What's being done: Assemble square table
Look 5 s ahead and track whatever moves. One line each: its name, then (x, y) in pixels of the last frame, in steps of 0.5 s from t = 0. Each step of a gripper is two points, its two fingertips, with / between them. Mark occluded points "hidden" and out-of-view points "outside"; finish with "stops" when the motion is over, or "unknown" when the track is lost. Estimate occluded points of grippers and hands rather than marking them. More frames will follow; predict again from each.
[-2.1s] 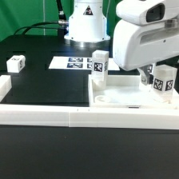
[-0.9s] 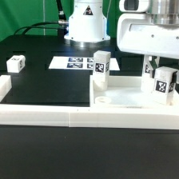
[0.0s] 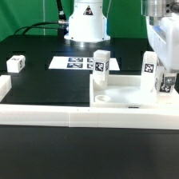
white square tabletop: (133, 93) (133, 93) (133, 93) (133, 93) (132, 93) (132, 93) (133, 93) (133, 92) (132, 91) (130, 90) (129, 94)
white tagged table leg: (101, 68) (101, 68) (101, 68) (101, 68) (101, 68) (101, 68) (102, 67) (102, 66) (102, 63) (102, 62) (99, 69)
white tagged table leg: (149, 70) (149, 70) (149, 70) (149, 70) (149, 70) (149, 70) (149, 69) (150, 69) (150, 66) (150, 64) (147, 70)
white tagged table leg: (164, 86) (165, 86) (164, 86) (164, 86) (164, 86) (162, 86) (163, 86) (164, 87) (164, 87) (162, 88) (159, 88)
gripper: (164, 78)/(168, 83) (164, 77)/(171, 84) (157, 80)/outside (138, 82)/(173, 83) (142, 86)/(177, 84) (151, 85)/(167, 85) (154, 85)/(169, 87) (158, 82)/(168, 88) (161, 82)/(161, 89) (159, 82)/(157, 88) (158, 82)/(157, 88)

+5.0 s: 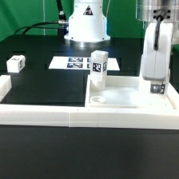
gripper: (158, 82)/(157, 88) (159, 79)/(157, 92) (159, 79)/(157, 92) (159, 79)/(157, 92) (143, 60)/(147, 66) (128, 63)/(145, 65) (56, 44)/(81, 40) (47, 44)/(80, 41) (12, 34)/(43, 30) outside/(25, 31) outside/(17, 39)

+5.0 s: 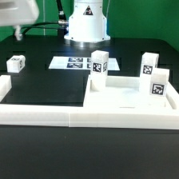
white tagged table leg: (16, 64) (16, 64) (16, 64) (16, 64) (16, 64) (16, 64) (16, 64) (16, 64) (16, 64) (14, 64) (12, 64)
gripper: outside/(17, 39) outside/(7, 40) outside/(20, 50) outside/(20, 53) (3, 55)/(25, 55) (1, 59)/(23, 59) (1, 59)/(23, 59) (4, 57)/(24, 58) (6, 58)/(17, 59) (4, 60)/(14, 60) (4, 60)/(14, 60)

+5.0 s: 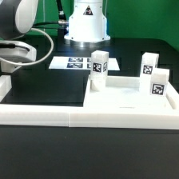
white tagged table leg: (12, 64) (12, 64) (12, 64) (22, 38) (18, 40) (51, 44) (55, 49) (79, 54) (104, 58) (111, 56) (118, 57)
gripper: (4, 60)/(14, 60) (4, 60)/(14, 60) (5, 59)/(15, 59) (15, 31)/(26, 31) (11, 34)/(23, 34) (46, 34)/(60, 37) (50, 38)/(64, 41) (82, 35)/(97, 36) (100, 46)/(115, 48) (111, 40)/(127, 40) (112, 45)/(128, 45)

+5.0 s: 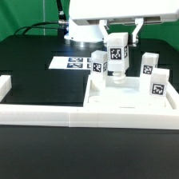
white tagged table leg: (149, 71) (149, 71) (149, 71) (147, 71) (146, 70) stops
white tagged table leg: (118, 57) (112, 64) (99, 71) (99, 76) (102, 75) (103, 69) (100, 72) (102, 76) (103, 75) (103, 69) (95, 67)
gripper: (112, 45)/(128, 45) (108, 53)/(123, 54) (91, 59)/(106, 61) (97, 63)/(112, 65) (98, 65)/(113, 67) (98, 57)/(113, 59) (92, 58)/(107, 60) (96, 64)/(112, 66) (102, 64)/(117, 65) (97, 53)/(112, 54) (90, 55)/(105, 56)

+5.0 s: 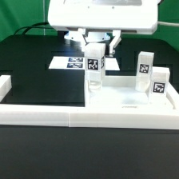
white tagged table leg: (95, 67) (94, 73) (95, 76) (96, 79) (97, 82) (97, 82) (97, 82) (97, 83) (98, 83) (98, 83) (96, 83)
gripper: (90, 55)/(105, 56) (90, 63)/(105, 64) (96, 69)/(111, 71) (94, 70)/(109, 72) (92, 70)/(107, 72) (83, 69)/(117, 73) (83, 69)/(117, 73) (82, 61)/(118, 63) (78, 67)/(111, 70) (75, 74)/(108, 79) (83, 77)/(104, 80)

